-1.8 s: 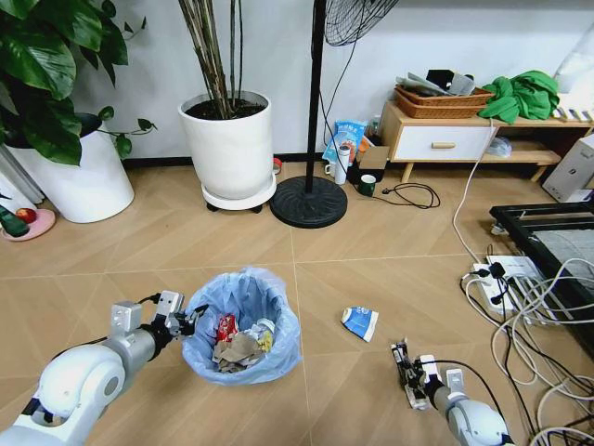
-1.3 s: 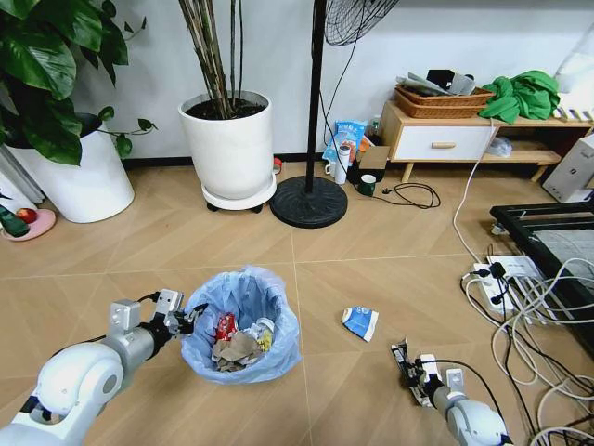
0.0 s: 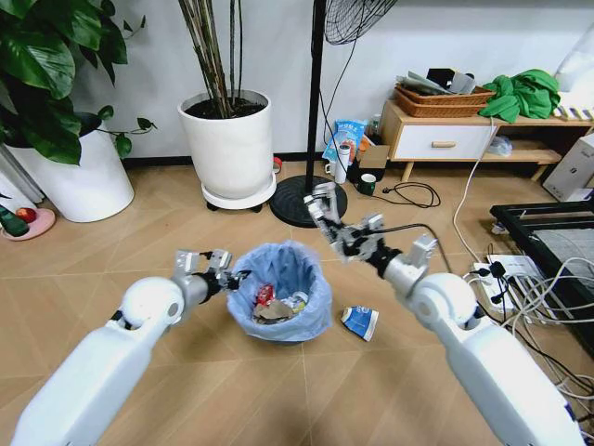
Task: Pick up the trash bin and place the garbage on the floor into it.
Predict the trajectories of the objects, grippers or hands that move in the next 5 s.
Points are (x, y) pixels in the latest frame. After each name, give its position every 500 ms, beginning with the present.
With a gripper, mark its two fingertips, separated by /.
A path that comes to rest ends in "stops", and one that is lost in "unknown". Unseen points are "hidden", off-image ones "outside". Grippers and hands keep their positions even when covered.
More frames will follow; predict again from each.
black and white carton: (329, 222) (290, 247) (286, 274) (279, 274) (269, 276) (271, 279) stops
flattened blue paper cup: (360, 322) (360, 322) (360, 322) (360, 322) (360, 322) (360, 322) (360, 321) (360, 319) (360, 317) (365, 308) (379, 259)
robot's left gripper: (248, 274)/(248, 274) (257, 268)/(257, 268) (260, 268)/(260, 268) (251, 268)/(251, 268) (241, 268)/(241, 268) (243, 271)/(243, 272) stops
robot's right gripper: (328, 218)/(328, 218) (281, 241)/(281, 241) (293, 235)/(278, 245) (366, 205)/(336, 210) (410, 272)/(383, 274) (382, 314)/(356, 311) (376, 321)/(351, 318) (368, 318)/(355, 318) (362, 319)/(362, 319) (368, 305)/(368, 305) (380, 260)/(380, 260)

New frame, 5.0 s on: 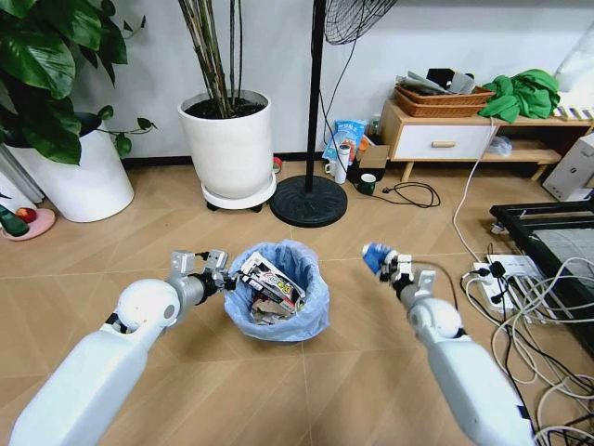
trash bin with blue liner: (277, 291) (276, 292) (279, 291) (281, 291) (281, 291) (278, 291) (274, 291) (271, 291) (268, 292) (264, 294) (261, 295)
black and white carton: (273, 282) (272, 282) (275, 283) (276, 283) (275, 282) (271, 282) (267, 282) (264, 282) (260, 283) (256, 284) (253, 287)
flattened blue paper cup: (379, 259) (336, 229) (292, 239) (282, 268) (295, 292) (292, 292) (289, 292) (286, 292) (283, 294) (280, 295) (277, 298)
robot's left gripper: (246, 273)/(246, 273) (245, 273)/(246, 273) (250, 273)/(250, 273) (252, 270)/(252, 270) (251, 271)/(251, 271) (244, 272)/(244, 272) (241, 272)/(241, 273) (240, 273)/(240, 273) (235, 275)/(235, 275) (232, 277)/(233, 277) (229, 279)/(229, 279)
robot's right gripper: (380, 260)/(380, 260) (350, 208)/(350, 208) (295, 244)/(295, 245) (284, 257)/(277, 265) (315, 220)/(291, 235) (387, 207)/(353, 212) (428, 239)/(390, 240) (442, 259)/(401, 259) (440, 263)/(400, 264) stops

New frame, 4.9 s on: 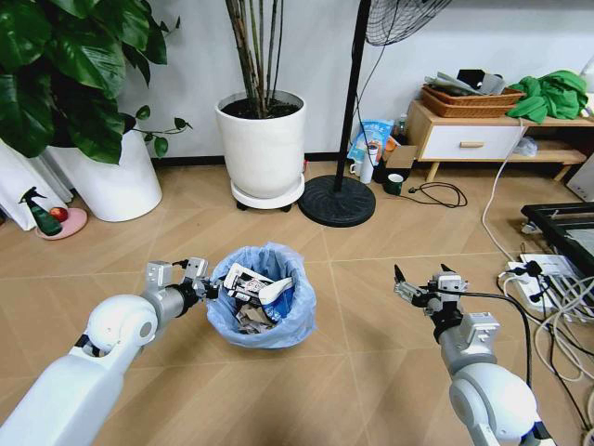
trash bin with blue liner: (262, 295) (261, 295) (259, 295) (259, 296) (258, 298) (252, 299) (247, 300) (246, 304) stops
black and white carton: (253, 287) (252, 287) (251, 286) (251, 286) (248, 289) (243, 290) (238, 292) (237, 295) (238, 298) stops
flattened blue paper cup: (278, 298) (276, 298) (275, 297) (275, 298) (274, 299) (269, 300) (264, 301) (263, 305) stops
robot's left gripper: (229, 278)/(229, 279) (229, 278)/(229, 278) (228, 277)/(228, 277) (226, 277)/(226, 277) (226, 280)/(226, 280) (219, 280)/(219, 280) (214, 284)/(215, 284) (213, 287)/(214, 287) (214, 289)/(214, 289) stops
robot's right gripper: (439, 265)/(398, 267) (434, 267)/(394, 269) (433, 267)/(394, 270) (433, 268)/(392, 270) (431, 270)/(391, 272) (430, 268)/(391, 270) (430, 275)/(390, 278) (430, 279)/(390, 282) stops

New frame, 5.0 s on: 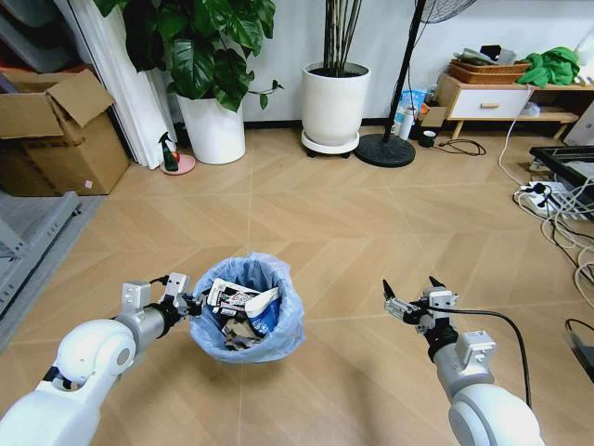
trash bin with blue liner: (247, 308) (245, 308) (243, 309) (215, 315) (211, 319) (213, 322) (207, 319) (209, 323) stops
black and white carton: (238, 301) (235, 302) (233, 303) (204, 309) (200, 314) (201, 318) (196, 314) (199, 319) (198, 318) (197, 318) (202, 317)
flattened blue paper cup: (264, 308) (261, 309) (258, 310) (229, 310) (224, 312) (225, 315) (218, 310) (221, 317) stops
robot's left gripper: (213, 292)/(213, 292) (211, 292)/(211, 292) (211, 293)/(211, 293) (175, 304)/(175, 304) (166, 326)/(167, 326) (175, 318)/(176, 318) (171, 319)/(171, 318) (173, 319)/(173, 319) (170, 318)/(170, 318) (168, 320)/(170, 320) (160, 318)/(180, 315)

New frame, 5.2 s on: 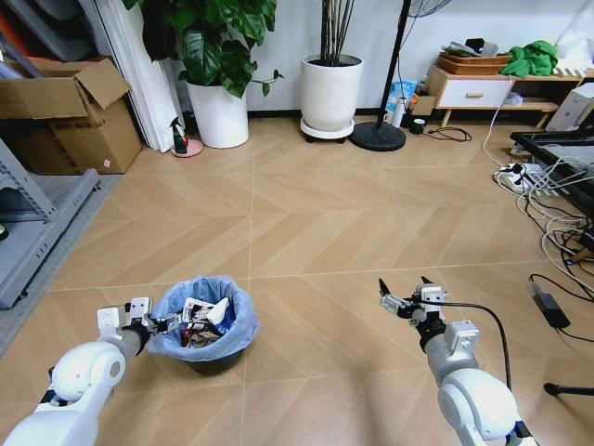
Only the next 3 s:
black and white carton: (204, 316) (204, 317) (193, 322) stops
robot's left gripper: (155, 316)/(182, 313) (149, 311)/(182, 306) (125, 290)/(163, 281) (121, 278)/(163, 272) (134, 279)/(176, 273) stops
robot's right gripper: (419, 278)/(382, 280) (421, 275)/(384, 277) (440, 273)/(399, 274) (465, 279)/(419, 279) (473, 270)/(423, 269) stops

